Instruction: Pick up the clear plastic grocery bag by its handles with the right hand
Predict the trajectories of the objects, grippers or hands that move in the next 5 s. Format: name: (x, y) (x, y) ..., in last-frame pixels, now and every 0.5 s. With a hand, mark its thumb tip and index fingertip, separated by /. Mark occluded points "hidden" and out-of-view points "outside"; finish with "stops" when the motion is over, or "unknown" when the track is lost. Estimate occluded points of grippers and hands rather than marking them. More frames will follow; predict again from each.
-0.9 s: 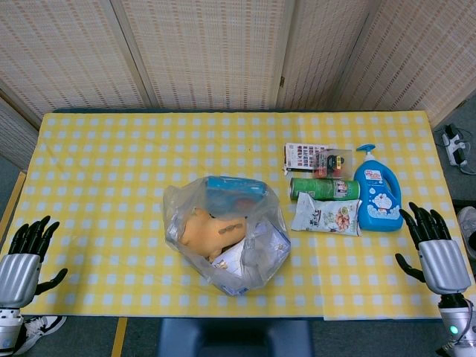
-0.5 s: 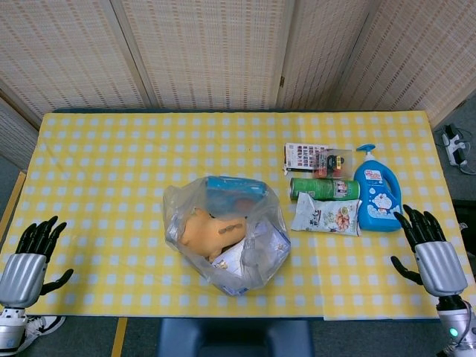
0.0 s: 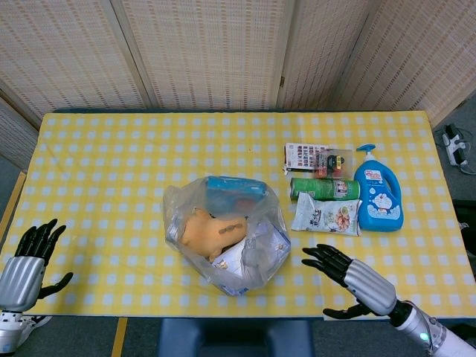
left robot hand: (71, 274)/(65, 226) (64, 274)/(54, 225) (61, 271)/(48, 223) (55, 269)/(41, 221) (45, 266)/(25, 218) (34, 265)/(10, 216) (28, 265)/(3, 216) (26, 265)/(0, 217) (24, 265)/(0, 217) (21, 265)/(0, 218) (20, 266)/(0, 219)
right robot hand: (324, 311)/(303, 261) (300, 321)/(274, 267) (281, 303)/(255, 247) (260, 292)/(233, 235) (239, 288)/(211, 230) (217, 286)/(187, 228) (200, 287)/(169, 229) (189, 286)/(157, 228) (179, 282)/(146, 224) (163, 276)/(131, 218) (152, 272)/(121, 211)

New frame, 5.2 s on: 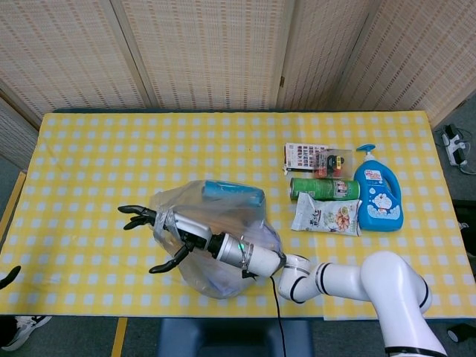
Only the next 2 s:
clear plastic grocery bag: (218, 235) (221, 233) (225, 232) (219, 227) (194, 219)
right robot hand: (150, 271)/(118, 209) (155, 240)/(131, 217) (183, 210)/(181, 216) (179, 204)/(178, 212) (165, 198)/(163, 207)

